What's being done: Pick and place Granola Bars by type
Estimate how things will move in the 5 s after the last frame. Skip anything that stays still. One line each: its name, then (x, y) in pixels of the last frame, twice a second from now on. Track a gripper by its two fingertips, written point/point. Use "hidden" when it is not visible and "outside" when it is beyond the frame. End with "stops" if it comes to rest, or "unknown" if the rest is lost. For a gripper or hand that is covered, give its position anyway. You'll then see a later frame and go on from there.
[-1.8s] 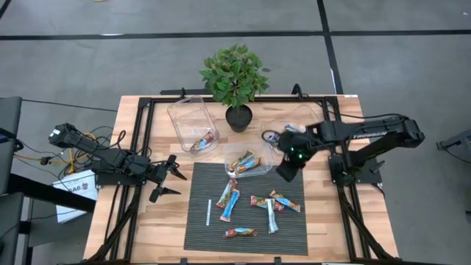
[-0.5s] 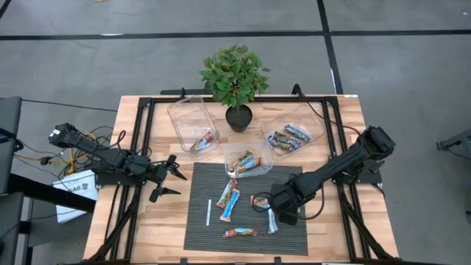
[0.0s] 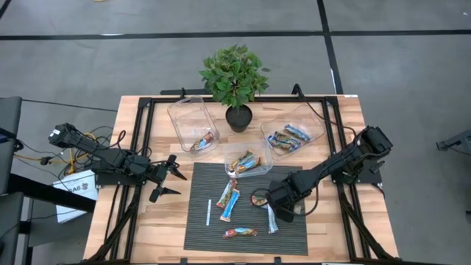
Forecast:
blue and orange granola bar: (285, 201) (286, 202) (286, 203) (283, 200) (274, 191) (262, 177) (249, 161) (243, 159) (244, 159) stops
robot's right gripper: (285, 205)/(287, 197) (284, 205)/(286, 200) (285, 203)/(285, 202) (282, 201)/(282, 200) (272, 193)/(272, 193) (261, 176)/(261, 176) (249, 160)/(249, 160) (242, 158)/(242, 158) (251, 157)/(251, 157) (252, 156)/(252, 156) (247, 159)/(247, 159)

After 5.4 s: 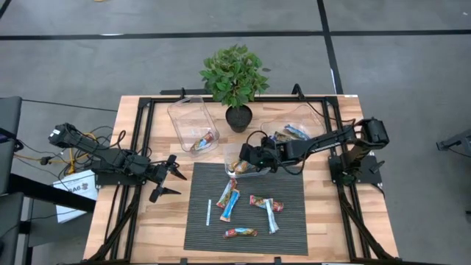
robot's right gripper: (246, 159)/(249, 160) (243, 158)/(246, 159) (241, 166)/(243, 166) (252, 193)/(253, 191) (265, 209)/(262, 205) (253, 191)/(250, 185) (245, 203)/(237, 195) (241, 206)/(234, 200) (233, 209)/(227, 204) stops

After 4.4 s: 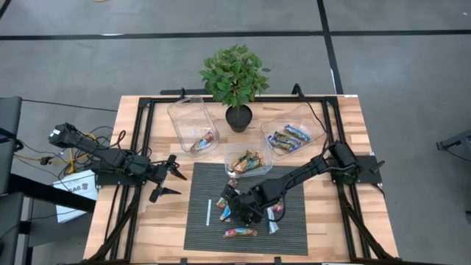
blue and orange granola bar: (230, 205) (230, 205) (230, 204) (230, 200) (235, 180) (239, 167) (242, 157) (244, 159) (244, 164) stops
robot's right gripper: (234, 208)/(229, 204) (233, 206)/(230, 204) (230, 204)/(230, 203) (230, 200)/(230, 200) (236, 184)/(236, 184) (243, 166)/(243, 165) (246, 156)/(246, 156) (247, 156)/(247, 155) (250, 159)/(250, 158) stops

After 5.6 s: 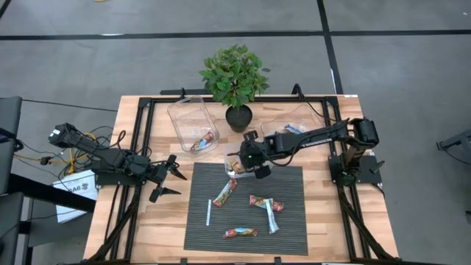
robot's right gripper: (248, 157)/(247, 153) (243, 158)/(243, 154) (247, 179)/(247, 174) (257, 205)/(258, 201) (265, 215)/(268, 212) (280, 211)/(284, 208) (266, 220)/(276, 214) (266, 217)/(275, 212) (269, 214)/(275, 210) (270, 216)/(273, 214) (270, 215)/(271, 215)

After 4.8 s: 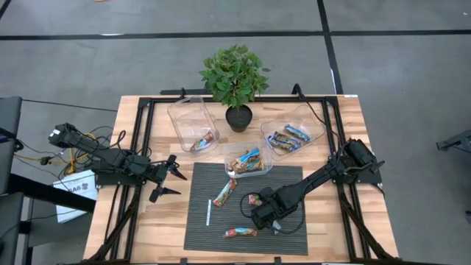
white and blue granola bar: (272, 216) (268, 217) (264, 215) (257, 205) (256, 187) (259, 176) (262, 168) (263, 163) (263, 168) (255, 167) (249, 165)
robot's right gripper: (270, 216)/(272, 215) (267, 217)/(268, 217) (261, 215)/(262, 215) (255, 205)/(256, 205) (253, 185)/(254, 185) (253, 176)/(253, 176) (255, 175)/(254, 174) (255, 167)/(254, 167) (257, 168)/(257, 168) (250, 165)/(249, 165) (248, 164)/(247, 163)

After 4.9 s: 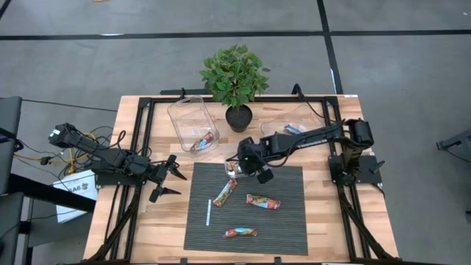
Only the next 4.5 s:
robot's right gripper: (248, 164)/(247, 163) (251, 161)/(249, 158) (251, 163)/(249, 156) (252, 164)/(249, 155) (252, 164)/(250, 153) (255, 162)/(253, 151) (264, 161)/(264, 150) (277, 166)/(281, 156) (291, 174)/(292, 163) (298, 179)/(297, 169)

